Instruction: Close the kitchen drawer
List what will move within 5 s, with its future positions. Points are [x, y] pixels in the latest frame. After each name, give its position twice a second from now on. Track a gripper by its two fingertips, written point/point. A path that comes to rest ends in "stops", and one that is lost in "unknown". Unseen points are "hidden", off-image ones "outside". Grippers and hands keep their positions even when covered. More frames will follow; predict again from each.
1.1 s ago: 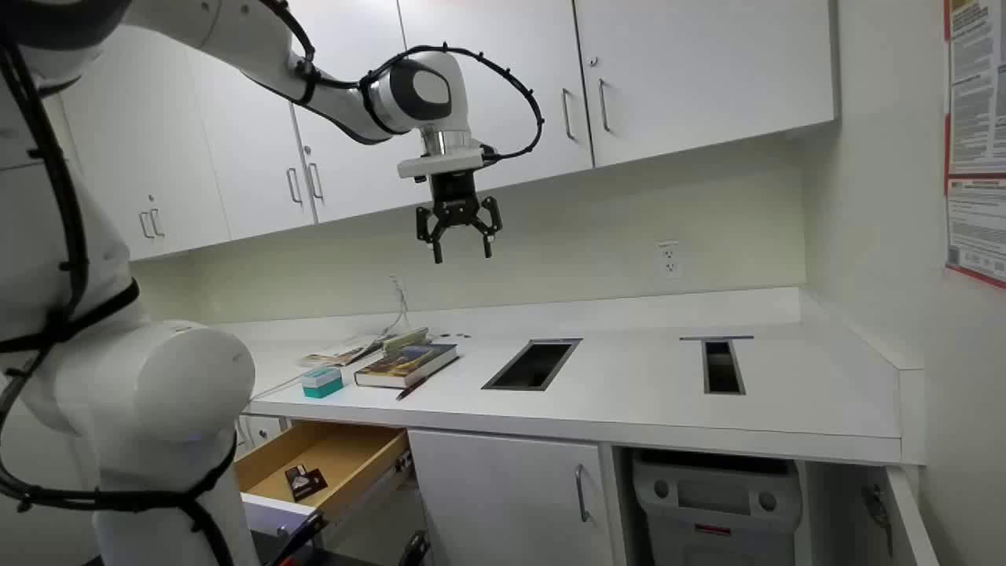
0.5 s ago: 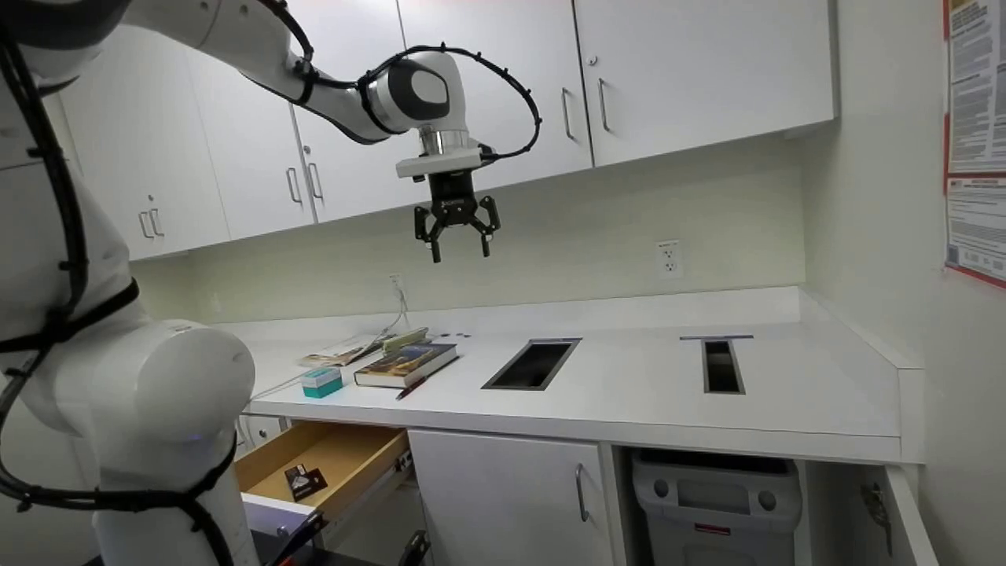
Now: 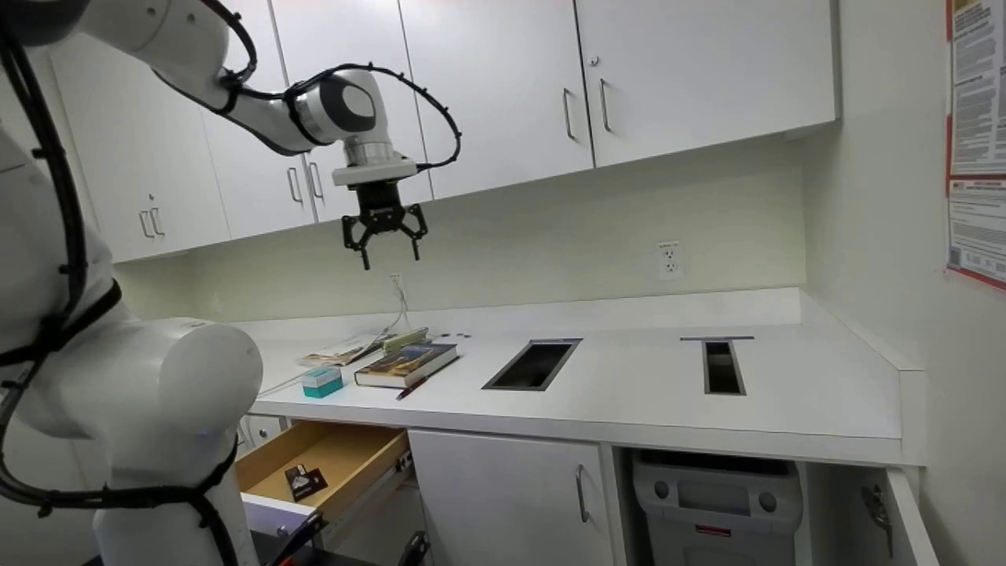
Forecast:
gripper: [419, 260]/[374, 269] [324, 291]/[272, 303] [328, 293]/[277, 304] [229, 316]/[175, 333] [133, 386]/[82, 412] [117, 424]/[76, 450] [100, 446]/[69, 473] [96, 489]/[88, 515] [135, 517]/[135, 525] [147, 533]/[147, 533] [190, 514]/[190, 514]

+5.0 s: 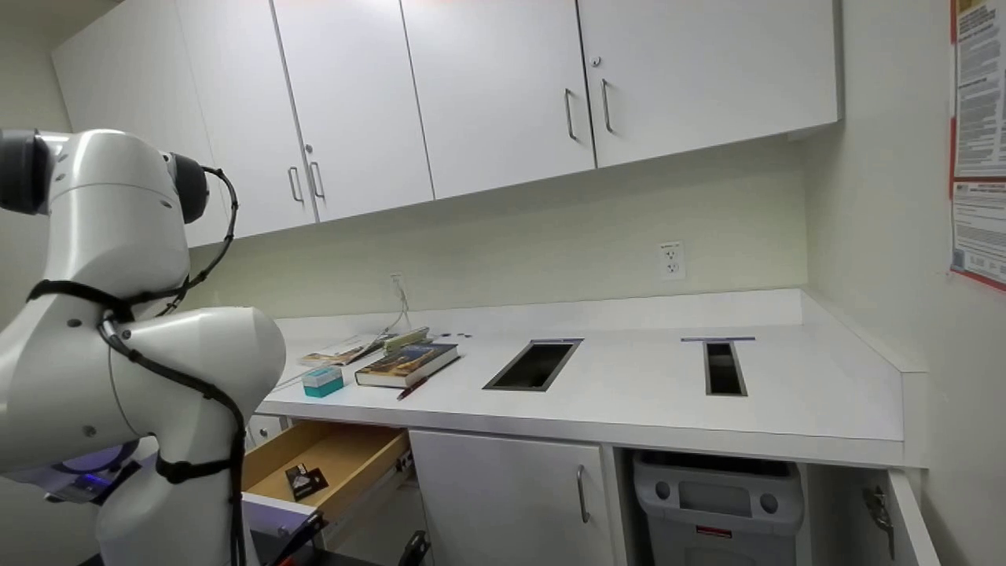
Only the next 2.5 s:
white-fronted wooden drawer: [321, 478] [322, 476] [330, 468] [342, 461] [348, 457] [350, 454]
gripper: [190, 514]/[190, 514] [228, 491]/[229, 491] [268, 458]/[268, 459] [296, 437]/[296, 437] [305, 426]/[305, 426] [279, 404]/[279, 405]

